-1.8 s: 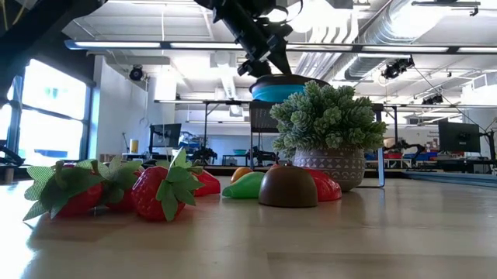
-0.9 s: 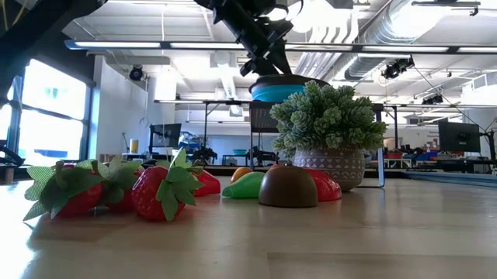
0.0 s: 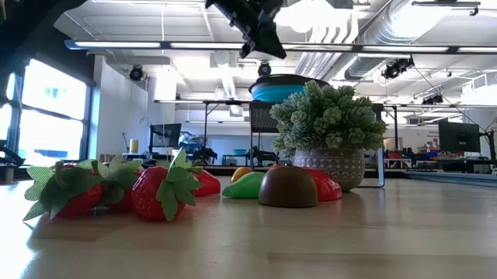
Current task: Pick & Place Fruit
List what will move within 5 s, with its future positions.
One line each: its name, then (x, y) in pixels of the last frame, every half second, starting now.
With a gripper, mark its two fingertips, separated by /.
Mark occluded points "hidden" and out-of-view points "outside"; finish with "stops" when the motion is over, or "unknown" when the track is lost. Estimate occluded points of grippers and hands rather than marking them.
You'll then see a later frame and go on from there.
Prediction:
robot's left gripper: (284, 56)/(284, 56) (288, 27)/(288, 27) (289, 11)/(290, 11) outside outside outside outside (152, 27)/(152, 27) (161, 29)/(161, 29) (126, 68)/(126, 68) (116, 95)/(116, 95)

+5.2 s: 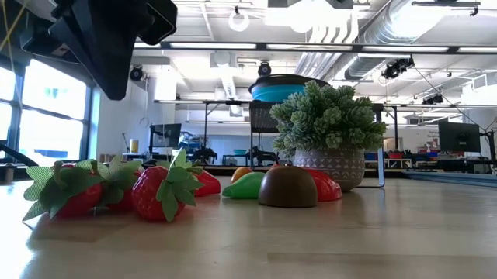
robot's left gripper: (117, 96)/(117, 96) (113, 100)/(121, 96) (105, 104)/(131, 91) (100, 106)/(136, 87) (106, 122)/(145, 108) (107, 151)/(150, 139) (100, 170)/(142, 165) (93, 186)/(138, 184) (94, 186)/(138, 184) (99, 185)/(132, 183) (99, 185)/(133, 183)

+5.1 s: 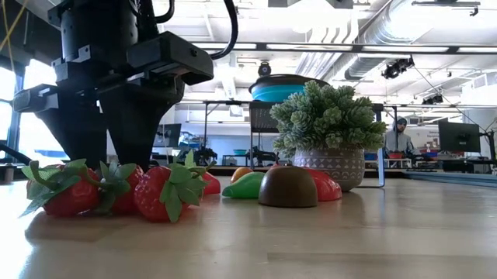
toy kiwi half: hidden hidden (138, 59) (181, 14) hidden hidden hidden hidden hidden hidden hidden
robot's left gripper: (98, 185)/(131, 184) (82, 132)/(110, 130) (127, 62)/(149, 49) (171, 24)/(186, 6) outside outside outside outside outside outside outside

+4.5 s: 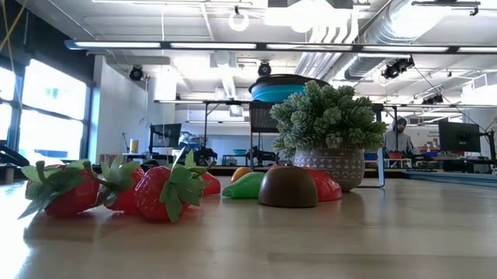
toy kiwi half: hidden hidden hidden hidden hidden hidden (214, 22) hidden hidden hidden (16, 169)

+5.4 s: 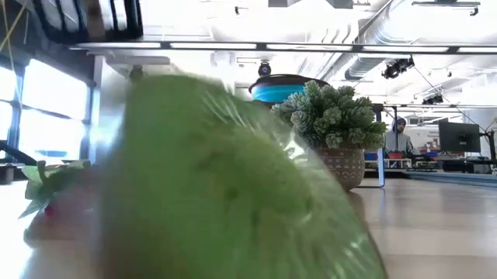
toy kiwi half: (233, 198) (235, 195) (239, 193) (246, 193) (248, 193) (248, 192) (249, 192) (250, 192) stops
robot's left gripper: outside outside (157, 92)/(157, 92) (197, 46)/(197, 46) (248, 15)/(248, 15) (249, 8)/(249, 8) outside (245, 40)/(246, 40) (231, 89)/(279, 54) (239, 91)/(308, 41) (228, 156)/(309, 124)

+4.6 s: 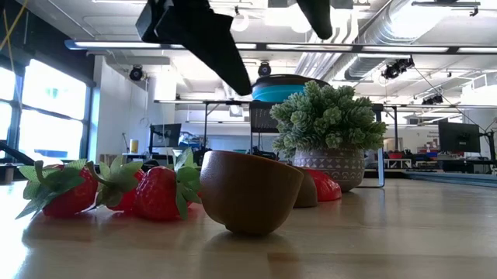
toy kiwi half: (251, 192) (253, 193) (256, 195) (240, 198) (217, 199) (224, 199) (226, 201) (227, 201) (234, 183) (262, 88) (294, 2)
red toy strawberry: (62, 190) (62, 190) (62, 190) (58, 189) (51, 188) stops
red toy strawberry: (122, 187) (122, 187) (122, 187) (118, 186) (111, 185) stops
red toy strawberry: (165, 192) (165, 192) (164, 192) (154, 192) (140, 192) stops
robot's left gripper: (242, 89)/(312, 38) (224, 168)/(305, 141) (227, 170)/(312, 139) (209, 201)/(298, 181) (205, 200)/(292, 181) (198, 213)/(283, 202) (205, 212)/(268, 204) (206, 212)/(267, 204) (210, 213)/(269, 205) (253, 113)/(303, 77) (287, 14)/outside

